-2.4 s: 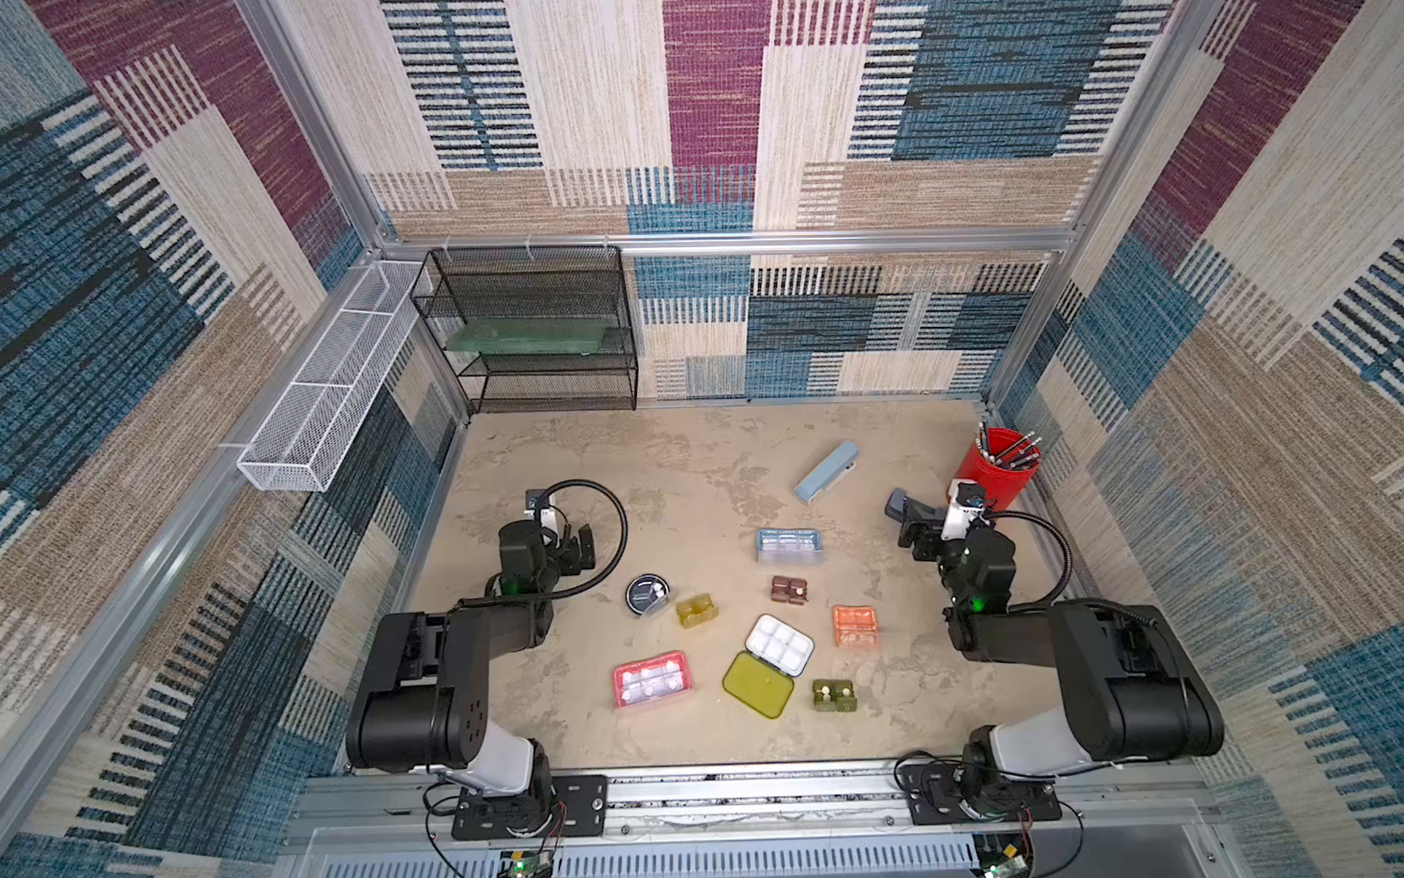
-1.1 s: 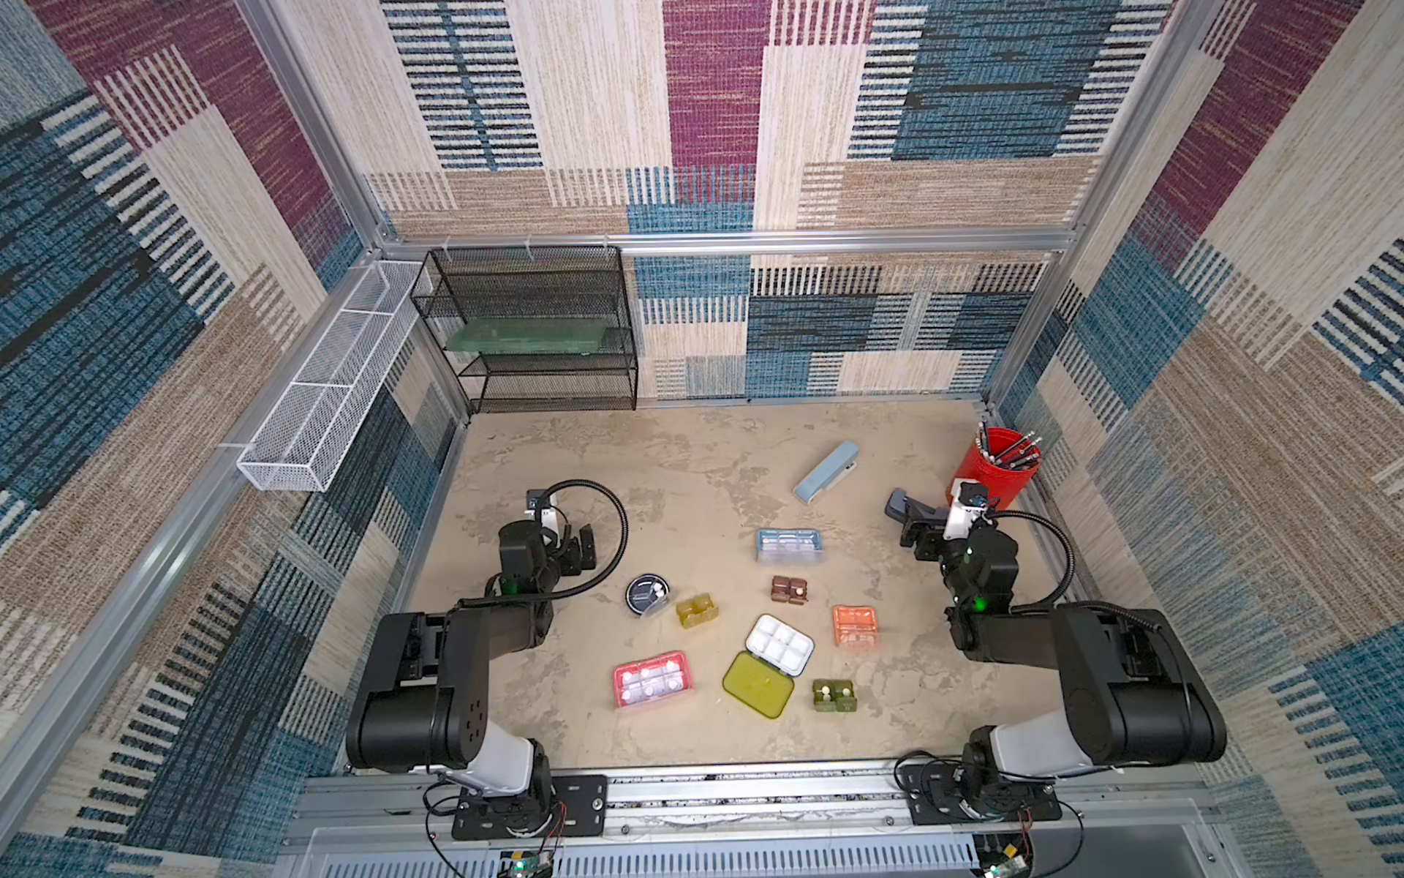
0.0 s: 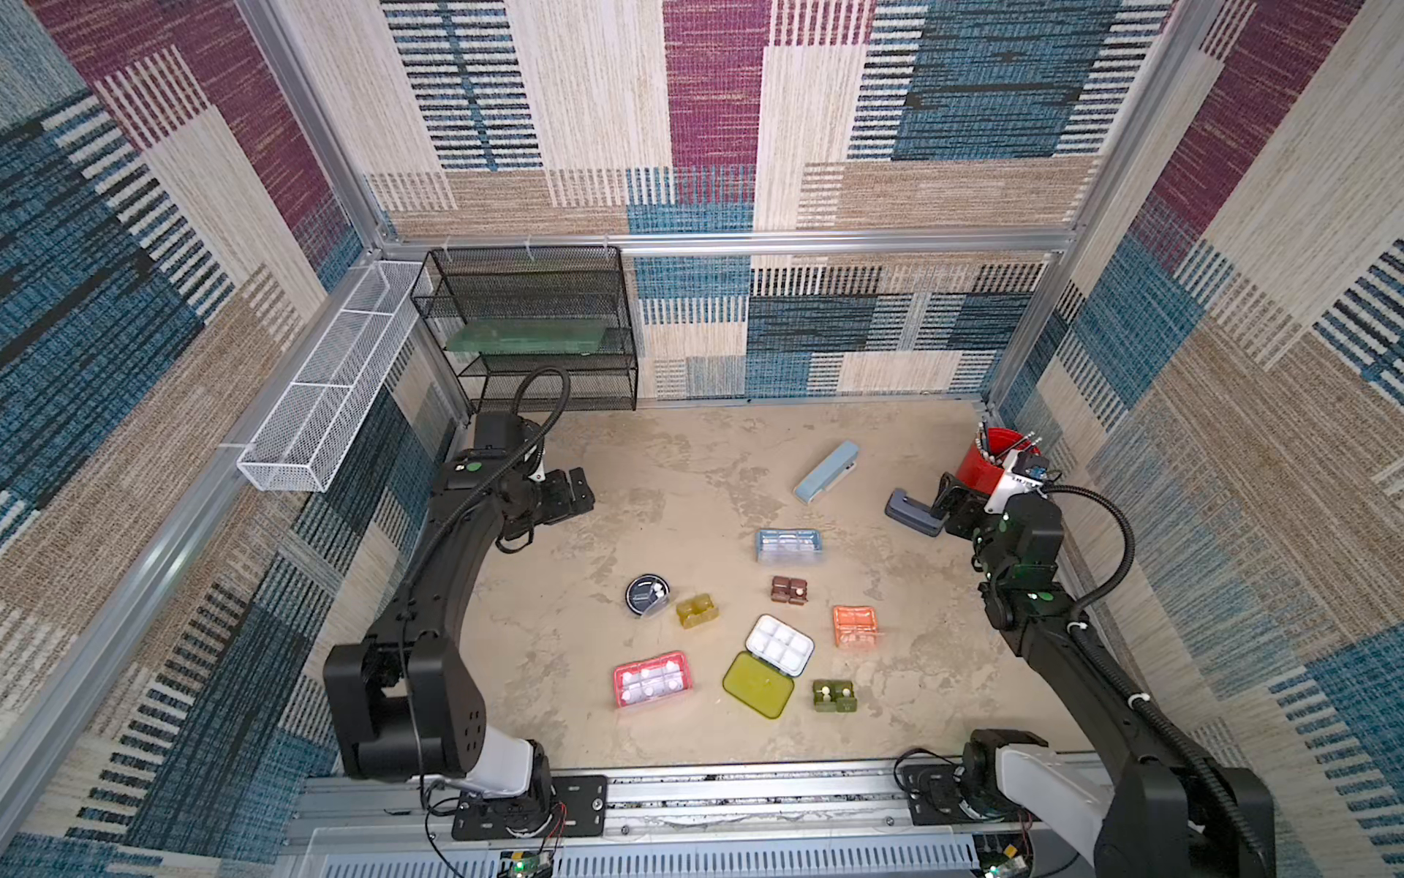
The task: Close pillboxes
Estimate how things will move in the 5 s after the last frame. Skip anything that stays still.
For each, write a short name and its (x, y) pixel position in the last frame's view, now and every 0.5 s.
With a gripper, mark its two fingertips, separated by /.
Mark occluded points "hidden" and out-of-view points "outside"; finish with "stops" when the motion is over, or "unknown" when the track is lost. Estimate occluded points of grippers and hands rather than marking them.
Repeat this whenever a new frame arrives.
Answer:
robot's left gripper: (540, 518)/(592, 498) (530, 470)/(584, 451) (556, 471)/(602, 448) (544, 496)/(588, 464) (524, 544)/(561, 505) (563, 541)/(603, 515) (665, 535)/(707, 531) (718, 552)/(756, 569) (737, 554)/(775, 583) stops
robot's right gripper: (947, 475)/(1000, 493) (948, 448)/(1001, 469) (897, 426)/(953, 438) (833, 434)/(883, 433) (840, 471)/(890, 474) (899, 480)/(945, 497) (894, 515)/(938, 529) (874, 569)/(916, 590) (864, 608)/(909, 630) (857, 634)/(907, 655) (862, 641)/(914, 662)

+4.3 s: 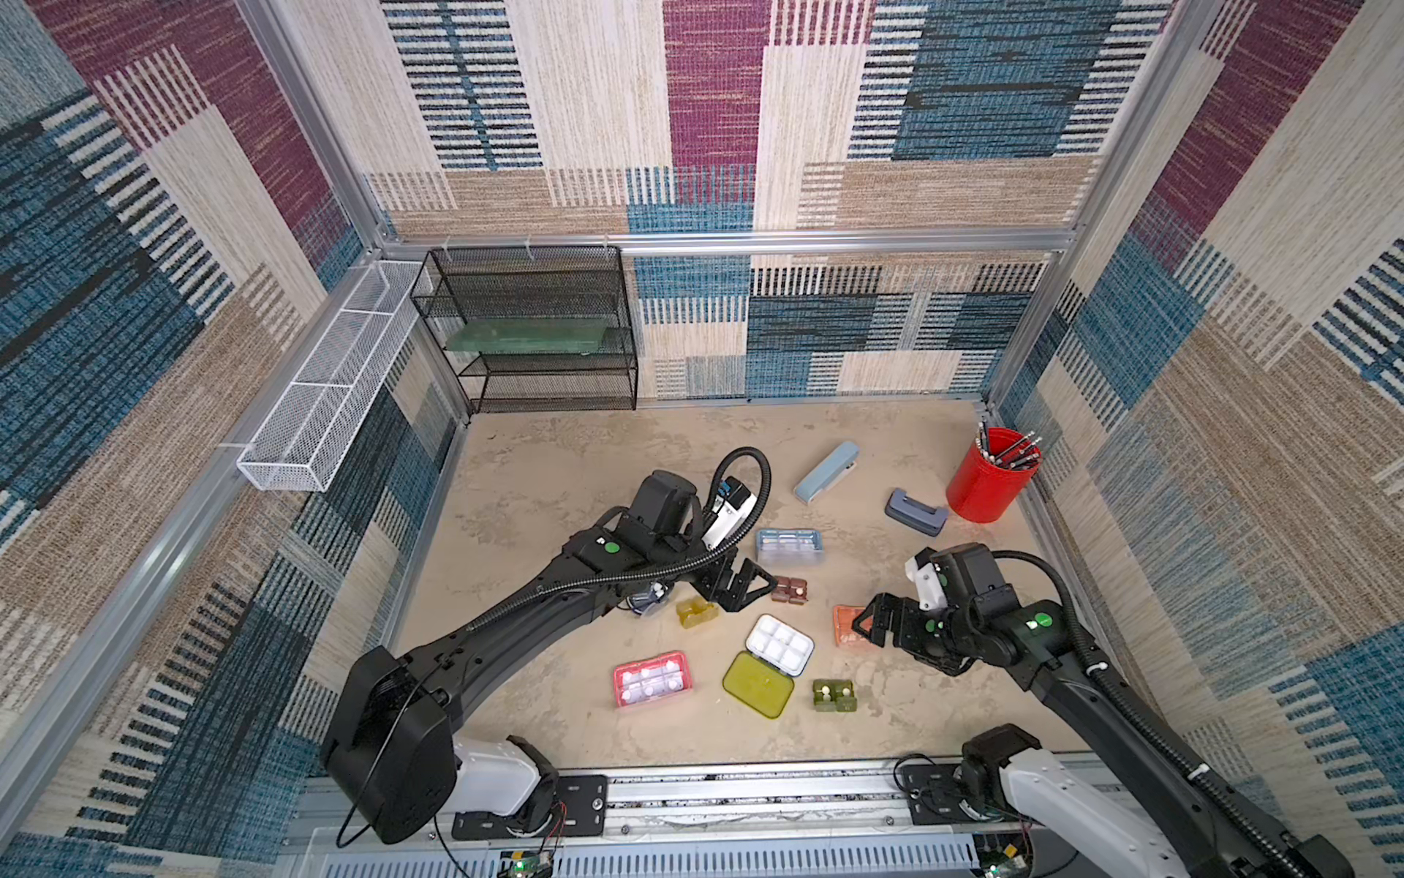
orange pillbox: (853, 626) (853, 626) (853, 624) (853, 614) (853, 609) (853, 607) (855, 606) (854, 604) (852, 598) (849, 592) (847, 585)
robot's left gripper: (738, 553)/(775, 584) (741, 556)/(777, 588) (742, 556)/(778, 588) (745, 555)/(780, 589) (763, 560)/(794, 595) (776, 565)/(805, 601) (768, 562)/(799, 598) (760, 557)/(792, 594) (750, 558)/(783, 595) (742, 559)/(776, 594) (738, 564)/(771, 599)
robot's right gripper: (854, 625)/(902, 645) (860, 641)/(912, 662) (866, 638)/(919, 661) (867, 630)/(918, 653) (864, 610)/(909, 630) (850, 587)/(897, 604) (849, 590)/(900, 618) (823, 582)/(858, 626) (836, 576)/(865, 612) (845, 575)/(864, 597) (855, 583)/(870, 598)

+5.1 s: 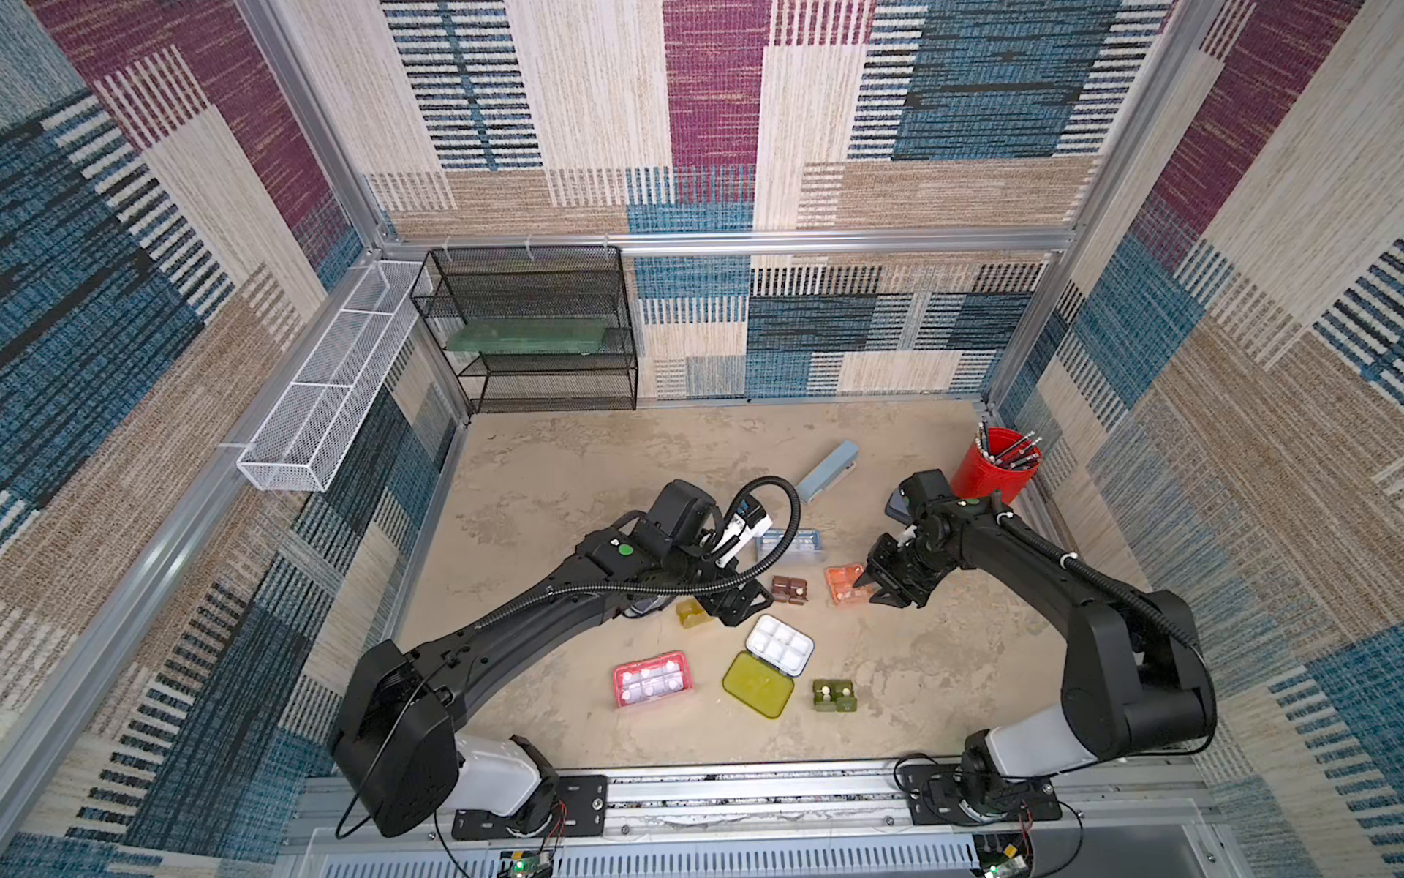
orange pillbox: (847, 584) (845, 585) (845, 586) (847, 586) (867, 591) (877, 609) stops
robot's left gripper: (737, 565)/(770, 600) (731, 567)/(765, 602) (730, 569)/(764, 604) (728, 572)/(762, 607) (731, 569)/(764, 603) (734, 566)/(767, 601) (734, 564)/(767, 599) (734, 564)/(766, 600) (731, 559)/(765, 595) (720, 549)/(754, 568) (725, 551)/(752, 555)
robot's right gripper: (855, 585)/(870, 599) (859, 592)/(870, 601) (870, 597)/(875, 601) (881, 599)/(884, 601) (905, 597)/(908, 598) (907, 605)/(911, 605) (902, 605)/(906, 605) (867, 597)/(897, 593) (867, 550)/(912, 560) (880, 585)/(926, 614) (874, 596)/(920, 623)

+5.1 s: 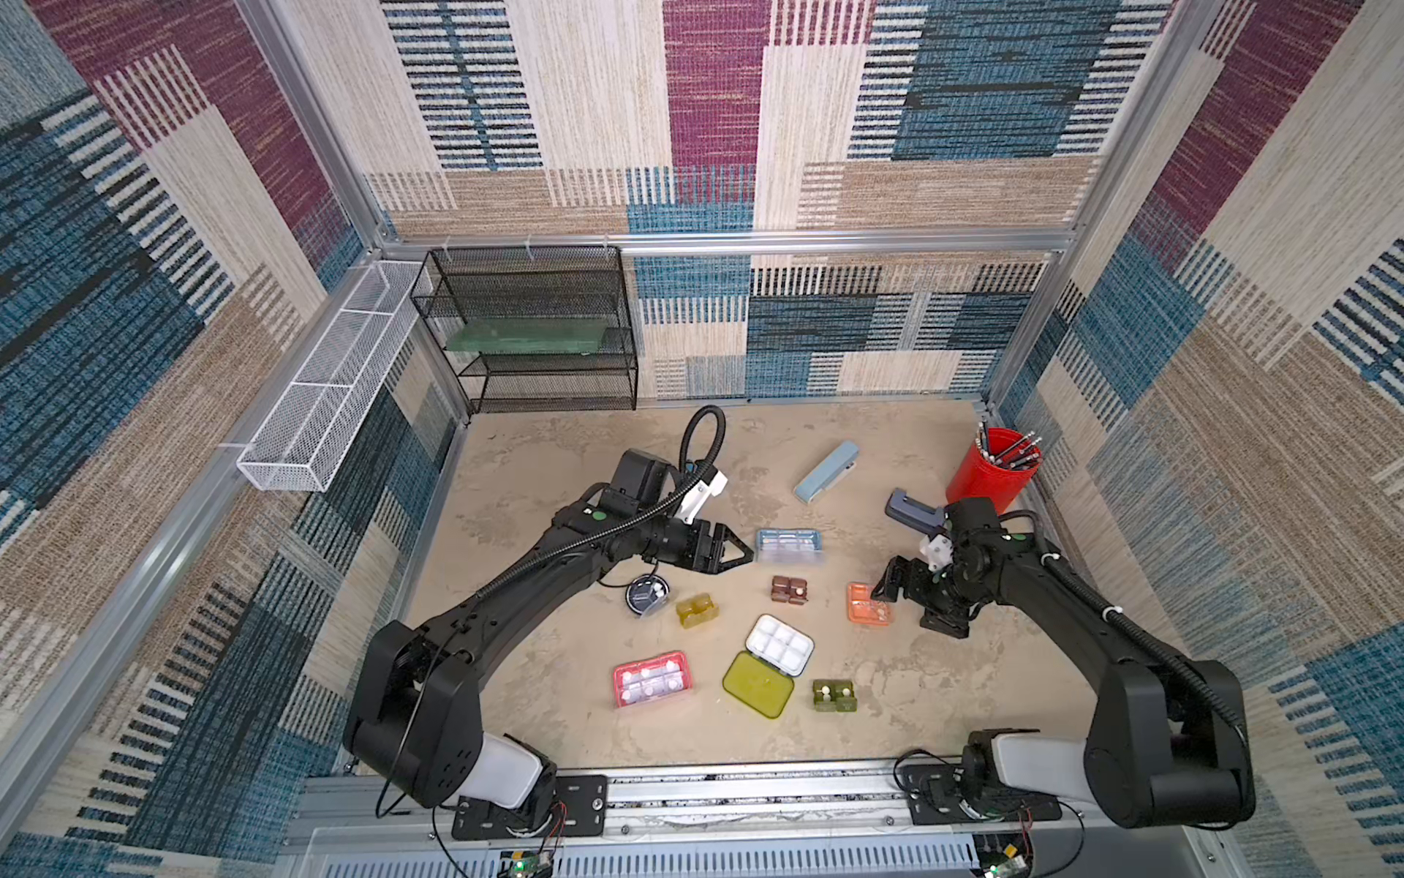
robot's right gripper: (873, 596)/(920, 622) (872, 602)/(918, 627) (869, 596)/(916, 620) (861, 595)/(910, 617) (858, 599)/(904, 616) (860, 603)/(903, 620) (861, 603)/(902, 619) (861, 603)/(902, 619) (861, 602)/(903, 619) (861, 579)/(907, 598) (855, 554)/(900, 573)

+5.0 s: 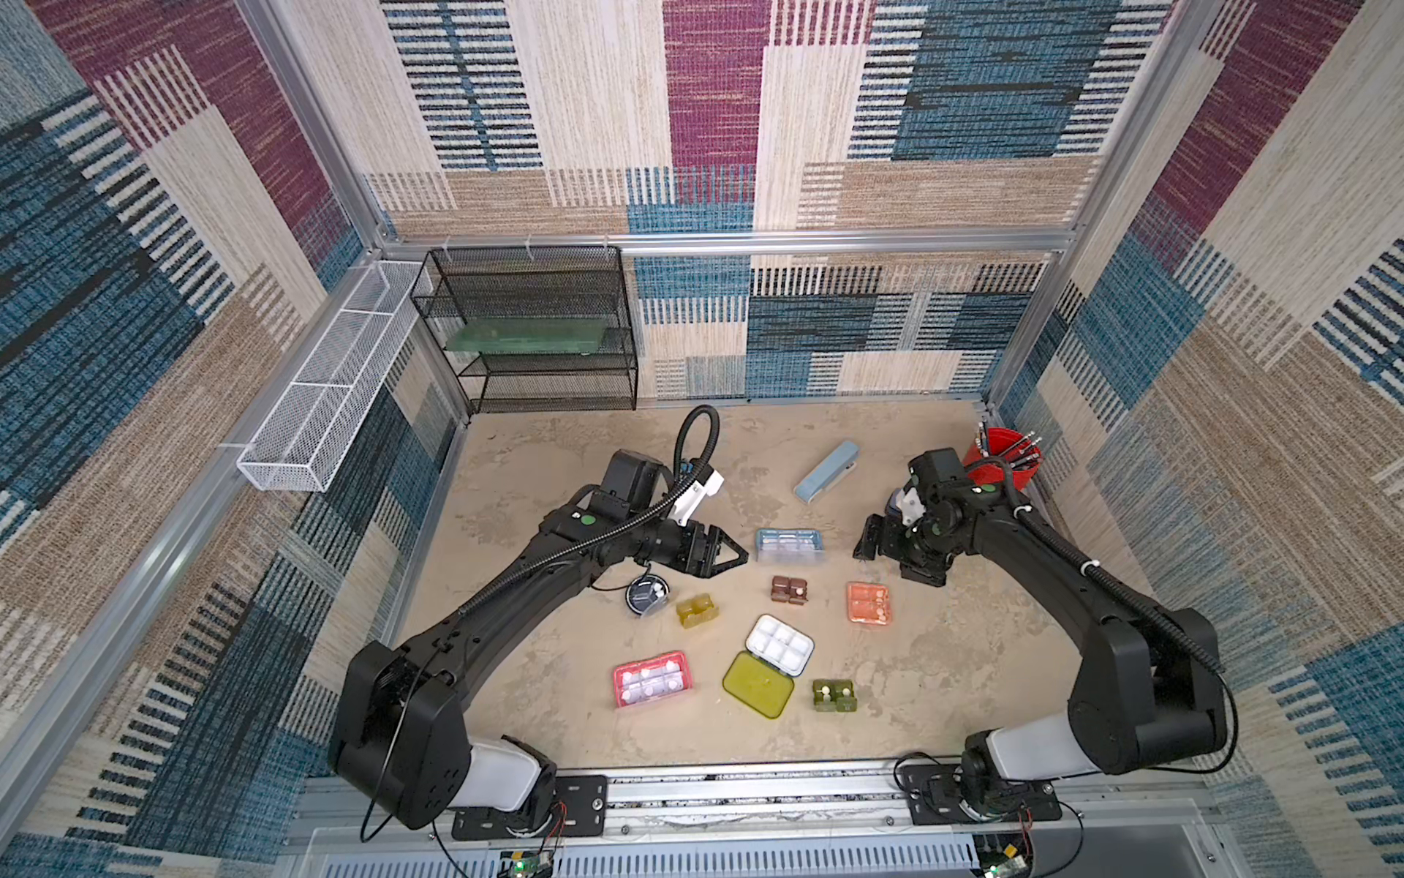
robot's left gripper: (720, 549)/(745, 556) (707, 541)/(733, 548) (708, 528)/(733, 533) (710, 527)/(735, 531) (709, 528)/(735, 532) (708, 525)/(733, 528) (709, 525)/(734, 528) (728, 529)/(750, 524) (741, 542)/(760, 532) (743, 544)/(764, 534) (748, 550)/(770, 541)
robot's right gripper: (855, 554)/(900, 573) (827, 544)/(872, 562) (799, 548)/(842, 565) (775, 544)/(816, 562) (763, 525)/(803, 540) (767, 519)/(806, 534) (772, 523)/(813, 539) (802, 529)/(839, 547) (800, 527)/(828, 543) (800, 535)/(826, 550) (800, 539)/(820, 554)

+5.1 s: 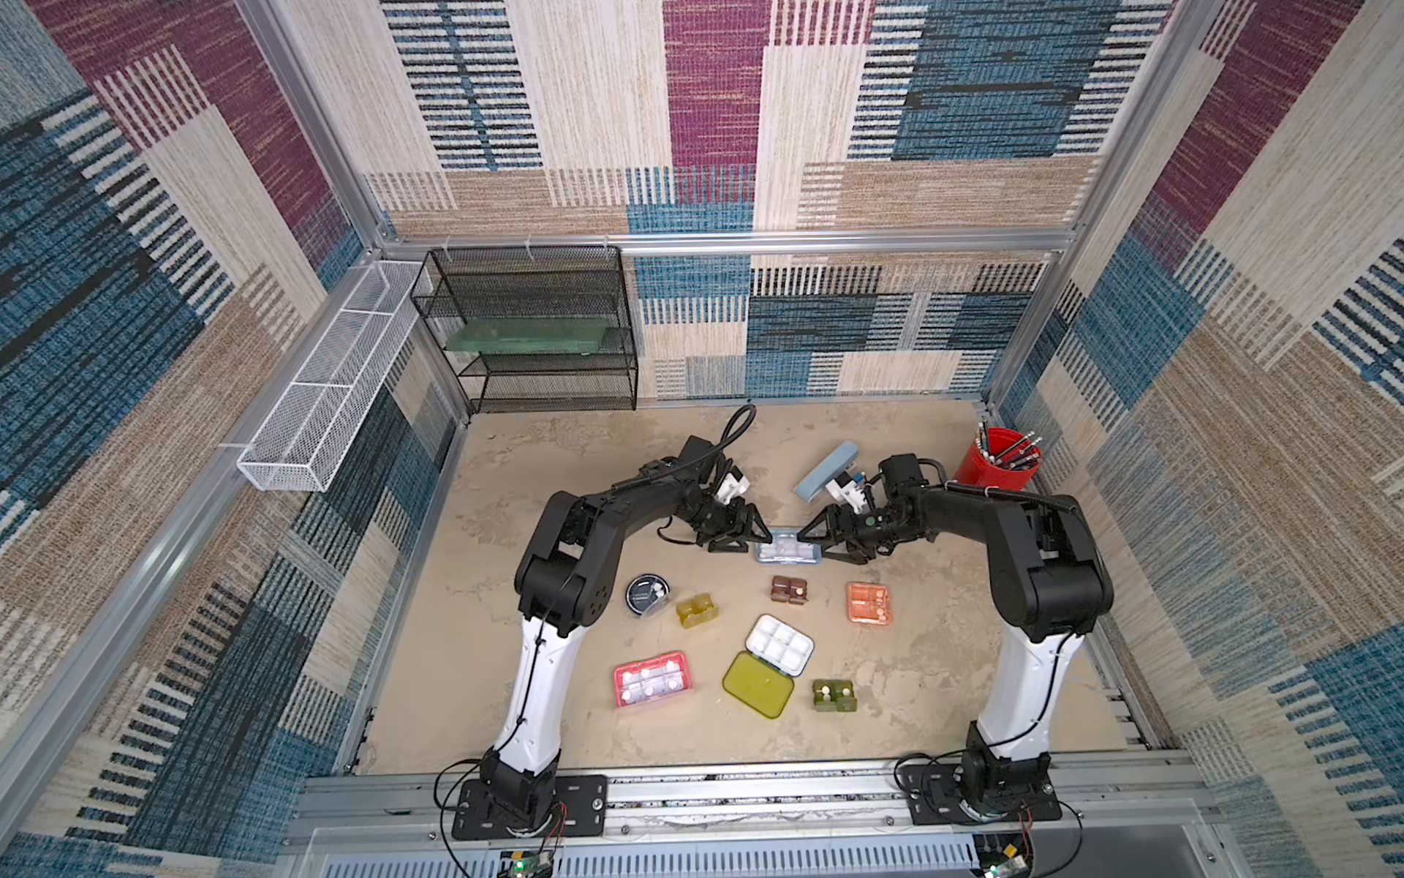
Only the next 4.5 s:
clear light blue pillbox: (790, 544) (788, 546) (788, 549) (786, 550) (783, 547) (790, 538) (785, 533) (784, 508) (769, 487) (766, 481)
robot's left gripper: (749, 549)/(772, 540) (761, 548)/(780, 540) (753, 552)/(771, 543) (750, 550)/(768, 542) (741, 543)/(758, 534) (727, 525)/(742, 511) (727, 524)/(744, 507) (725, 522)/(744, 502) (741, 487)/(754, 468) (753, 486)/(763, 467)
robot's right gripper: (799, 540)/(818, 554) (783, 543)/(800, 555) (787, 548)/(802, 559) (791, 551)/(801, 559) (791, 547)/(799, 554) (795, 534)/(803, 541) (795, 527)/(801, 533) (798, 506)/(803, 512) (785, 476)/(789, 482) (781, 475)/(784, 482)

